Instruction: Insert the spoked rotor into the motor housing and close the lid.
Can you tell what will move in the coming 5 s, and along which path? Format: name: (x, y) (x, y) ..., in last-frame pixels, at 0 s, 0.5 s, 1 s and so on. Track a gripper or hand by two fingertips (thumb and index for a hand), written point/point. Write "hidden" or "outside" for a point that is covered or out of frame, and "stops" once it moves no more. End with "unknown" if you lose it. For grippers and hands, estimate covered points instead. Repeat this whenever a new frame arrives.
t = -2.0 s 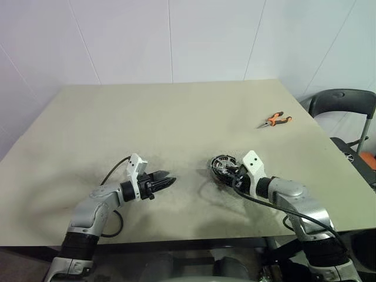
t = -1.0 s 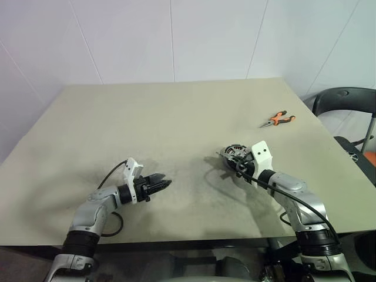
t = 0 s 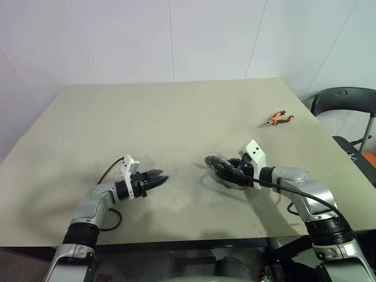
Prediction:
gray round lid: (219, 167) (219, 175) (213, 185) (213, 187) (219, 192) (194, 169) (210, 163) (226, 172) stops
motor housing with spoked rotor: (234, 173) (236, 173) (236, 172) (237, 173) (241, 175) (224, 178) (225, 178) (225, 178) (225, 178) (223, 176) (218, 170)
right gripper: (214, 170)/(223, 162) (216, 181)/(225, 169) (233, 183)/(239, 165) (233, 173)/(243, 153) (243, 168)/(253, 150) (239, 170)/(252, 153) (234, 168)/(247, 151) (228, 167)/(241, 151) (227, 169)/(240, 153) (227, 172)/(239, 156) (226, 172)/(239, 156)
human hand: outside outside outside (270, 126)/(267, 120) (219, 183)/(206, 177) (199, 159)/(193, 151) (216, 150)/(204, 147) (231, 153)/(223, 150) (222, 159)/(212, 158) (204, 178)/(202, 168) (203, 161)/(207, 155)

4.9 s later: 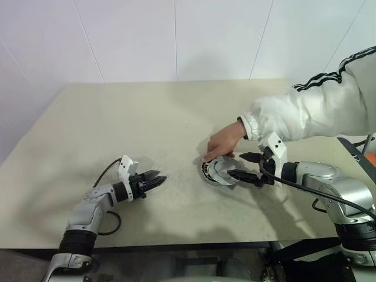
gray round lid: (224, 171) (223, 171) (219, 173) (219, 167) (231, 163) (234, 162) (228, 161) (225, 161) (222, 161) (220, 161) (218, 161)
motor housing with spoked rotor: (217, 170) (219, 170) (218, 177) (219, 179) (219, 179) (219, 179) (212, 179) (210, 179) stops
right gripper: (226, 172)/(239, 156) (226, 173)/(240, 156) (226, 174)/(240, 158) (226, 174)/(240, 158) (226, 174)/(239, 158) (253, 155)/(254, 157) (241, 162)/(243, 166) (227, 158)/(229, 164) (221, 159)/(223, 162) (221, 162)/(223, 163) (221, 164)/(223, 163)
human hand: (204, 160)/(209, 155) (201, 166)/(203, 157) (203, 172)/(200, 166) (216, 163)/(212, 158) (247, 145)/(245, 140) (342, 163)/(340, 155) outside outside outside outside outside

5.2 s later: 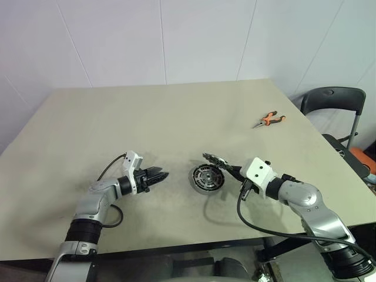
gray round lid: (217, 161) (214, 164) (211, 167) (210, 168) (210, 168) (209, 168) (210, 169) (212, 171) stops
left gripper: (169, 173)/(163, 168) (169, 173)/(163, 168) (169, 172)/(163, 167) (169, 172)/(162, 167) (169, 172)/(162, 167) (168, 173)/(162, 167) (168, 173)/(161, 168) (167, 174)/(161, 169) (166, 175)/(160, 170) (172, 176)/(166, 170) (176, 165)/(169, 160)
right gripper: (221, 165)/(223, 163) (224, 178)/(227, 173) (229, 194)/(232, 184) (220, 185)/(226, 172) (211, 179)/(220, 166) (203, 173)/(213, 159) (203, 173)/(213, 158) (205, 175)/(216, 160) stops

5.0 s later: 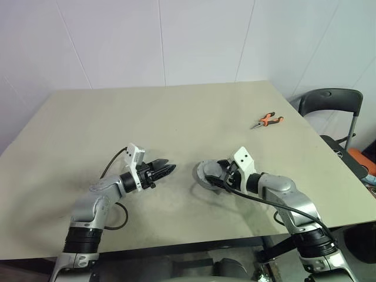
gray round lid: (212, 172) (213, 172) (217, 171) (224, 170) (224, 173) (225, 176) (230, 180) (232, 181) (231, 181) stops
motor housing with spoked rotor: (211, 176) (212, 176) (216, 177) (223, 179) (223, 180) (225, 181) (229, 183) stops
right gripper: (205, 177)/(216, 162) (206, 177)/(217, 162) (210, 175)/(220, 161) (217, 173)/(228, 161) (217, 177)/(227, 162) (220, 181)/(227, 165) (226, 186)/(232, 168) (228, 187)/(234, 169) (227, 186)/(234, 170) (223, 181)/(232, 166) (223, 184)/(233, 168)

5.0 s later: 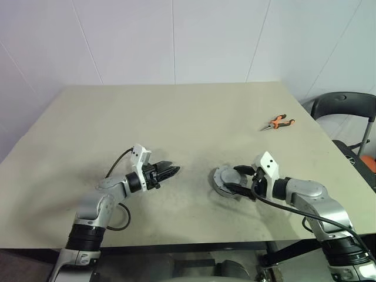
left gripper: (180, 167)/(173, 163) (181, 168)/(173, 163) (198, 162)/(192, 157) (220, 162)/(217, 158) (229, 172)/(226, 170) (231, 175)/(227, 172) stops
right gripper: (223, 184)/(233, 168) (225, 185)/(234, 168) (226, 185)/(235, 168) (227, 186)/(236, 168) (228, 186)/(238, 169) (227, 187)/(238, 170) (225, 187)/(237, 171) (226, 184)/(238, 170) (233, 181)/(242, 173) (241, 180)/(245, 182) (241, 187)/(244, 191)

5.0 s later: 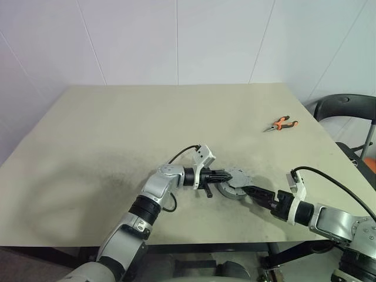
gray round lid: (235, 182) (230, 180) (224, 177) (223, 176) (221, 176) (221, 175) (230, 173) (226, 171) (221, 169) (211, 165) (200, 162)
motor housing with spoked rotor: (233, 183) (228, 182) (223, 179) (222, 178) (220, 178) (220, 177) (229, 176) (225, 173) (220, 171) (209, 167) (199, 165)
left gripper: (233, 177)/(229, 174) (228, 176)/(225, 173) (226, 172)/(223, 170) (224, 171)/(221, 169) (222, 171)/(220, 168) (215, 165)/(212, 163) (194, 146)/(191, 144) (188, 139)/(184, 138) (182, 134)/(178, 133) (174, 136)/(171, 135) (161, 140)/(158, 139)
right gripper: (241, 187)/(244, 191) (232, 183)/(236, 188) (213, 177)/(217, 181) (212, 176)/(215, 180) (211, 176)/(215, 180) (213, 174)/(217, 178) (227, 170)/(230, 174) (226, 166)/(229, 170) (224, 163)/(226, 167) (213, 159)/(216, 163) (204, 155)/(207, 159)

